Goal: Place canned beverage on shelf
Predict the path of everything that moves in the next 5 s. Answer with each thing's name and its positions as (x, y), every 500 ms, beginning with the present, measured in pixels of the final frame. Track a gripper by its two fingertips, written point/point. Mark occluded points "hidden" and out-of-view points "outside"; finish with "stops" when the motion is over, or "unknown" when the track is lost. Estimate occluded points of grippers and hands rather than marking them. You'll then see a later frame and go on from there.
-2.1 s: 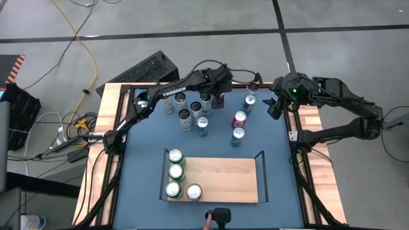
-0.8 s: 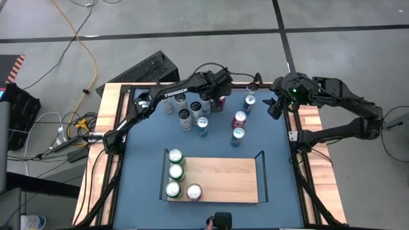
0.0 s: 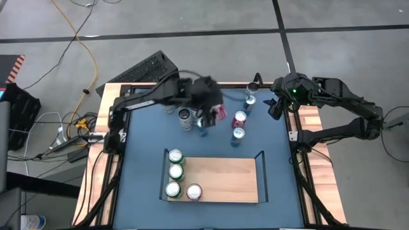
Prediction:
red soda can: (219, 112) hidden hidden hidden hidden hidden hidden hidden hidden (194, 171) (194, 171)
robot's left gripper: (216, 98)/(218, 112) (204, 138)/(206, 153) (200, 153)/(203, 167) (196, 154)/(200, 168) (195, 157)/(199, 171) (195, 160)/(199, 173) (194, 162)/(197, 176) (193, 162)/(196, 177) (194, 160)/(198, 176) (193, 153)/(197, 169) (181, 140)/(189, 156)
robot's right gripper: (263, 101)/(270, 91) (263, 101)/(270, 91) (264, 101)/(270, 91) (264, 101)/(270, 91) (264, 101)/(270, 91) (264, 101)/(269, 91) (264, 101)/(269, 91) (264, 101)/(269, 91) (264, 101)/(269, 90) (250, 118)/(252, 106) (216, 156)/(212, 143)

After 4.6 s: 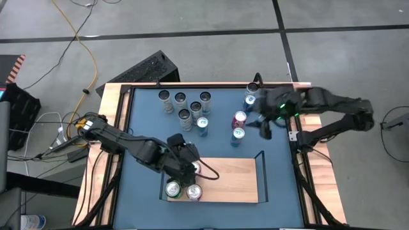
robot's left gripper: (192, 151)/(197, 168) (178, 138)/(186, 156) (172, 147)/(178, 166) (171, 149)/(176, 169) (171, 149)/(176, 169) (171, 149)/(176, 169) (171, 148)/(176, 167) stops
robot's right gripper: (243, 126)/(244, 114) (211, 162)/(207, 149) (195, 174)/(191, 163) (195, 173)/(193, 161) (197, 174)/(194, 162) (200, 175)/(196, 164) (201, 175)/(195, 164) (199, 170)/(194, 159) (210, 170)/(210, 158) (204, 174)/(206, 164) (212, 184)/(213, 174)

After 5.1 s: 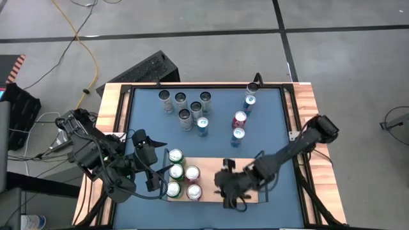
robot's left gripper: (169, 145)/(175, 165) (169, 147)/(174, 167) (169, 147)/(174, 167) (169, 146)/(173, 166) (169, 141)/(172, 162) (173, 131)/(178, 151) stops
robot's right gripper: (213, 191)/(214, 181) (205, 198)/(207, 187) (201, 191)/(203, 181) (202, 193)/(203, 182) (211, 161)/(214, 152) (208, 174)/(208, 165) (202, 176)/(202, 166) (199, 174)/(199, 164) (199, 175)/(198, 165) (198, 178)/(197, 168) (205, 165)/(205, 155)

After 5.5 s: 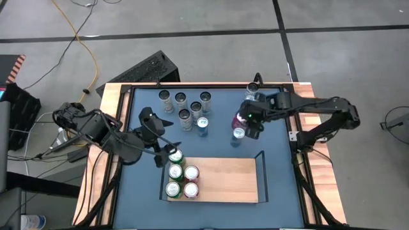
red soda can: (239, 121) (239, 121) (239, 121) (239, 121) (238, 114) (233, 109) (224, 119) (216, 128) stops
robot's left gripper: (175, 124)/(182, 142) (176, 118)/(184, 136) (176, 112)/(185, 128) (176, 110)/(185, 126) (176, 110)/(185, 126) (189, 112)/(196, 129) (207, 105)/(210, 124) (216, 115)/(216, 132) (217, 116)/(218, 133) (219, 121)/(219, 136) (220, 123)/(221, 136)
robot's right gripper: (245, 122)/(248, 113) (244, 124)/(244, 110) (241, 124)/(241, 111) (240, 126)/(238, 114) (240, 117)/(241, 106) (233, 111)/(235, 99) (225, 127)/(226, 114) (220, 132)/(220, 119) (218, 132)/(218, 119) (218, 135)/(218, 121) (219, 136)/(219, 122)

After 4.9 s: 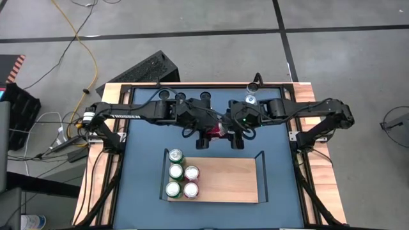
red soda can: (216, 130) (218, 130) (219, 129) (216, 127) (213, 126) (209, 122) (209, 122) (208, 122) (209, 124) (208, 129) (207, 130)
robot's left gripper: (220, 123)/(220, 136) (221, 121)/(221, 135) (222, 120)/(222, 134) (219, 118)/(220, 132) (210, 116)/(212, 130) (205, 112)/(207, 126) (204, 111)/(207, 126) (204, 110)/(206, 125) (196, 108)/(199, 125) (199, 111)/(200, 128) (202, 121)/(200, 138)
robot's right gripper: (219, 136)/(219, 122) (223, 135)/(222, 121) (224, 137)/(223, 121) (230, 139)/(229, 121) (234, 141)/(233, 122) (219, 134)/(219, 114) (212, 137)/(211, 118) (210, 132)/(210, 119) (213, 134)/(213, 121) (211, 138)/(211, 126) (211, 139)/(211, 127)

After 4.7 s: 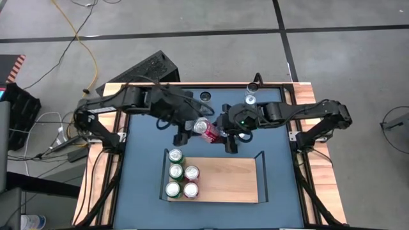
red soda can: (207, 130) (207, 130) (207, 130) (206, 130) (206, 130) (207, 130) (203, 130) (196, 138) (194, 148) (194, 154) (194, 155)
robot's left gripper: (203, 117)/(202, 134) (203, 118)/(201, 136) (203, 118)/(201, 136) (206, 117)/(204, 135) (204, 120)/(203, 136) (204, 120)/(203, 135) (199, 116)/(198, 130) (191, 129)/(190, 143) (195, 142)/(193, 155) (196, 142)/(195, 156) (197, 144)/(196, 158)
robot's right gripper: (211, 140)/(211, 128) (211, 139)/(211, 127) (210, 139)/(210, 127) (210, 139)/(210, 127) (210, 139)/(210, 127) (211, 141)/(210, 128) (219, 147)/(218, 130) (233, 146)/(233, 130) stops

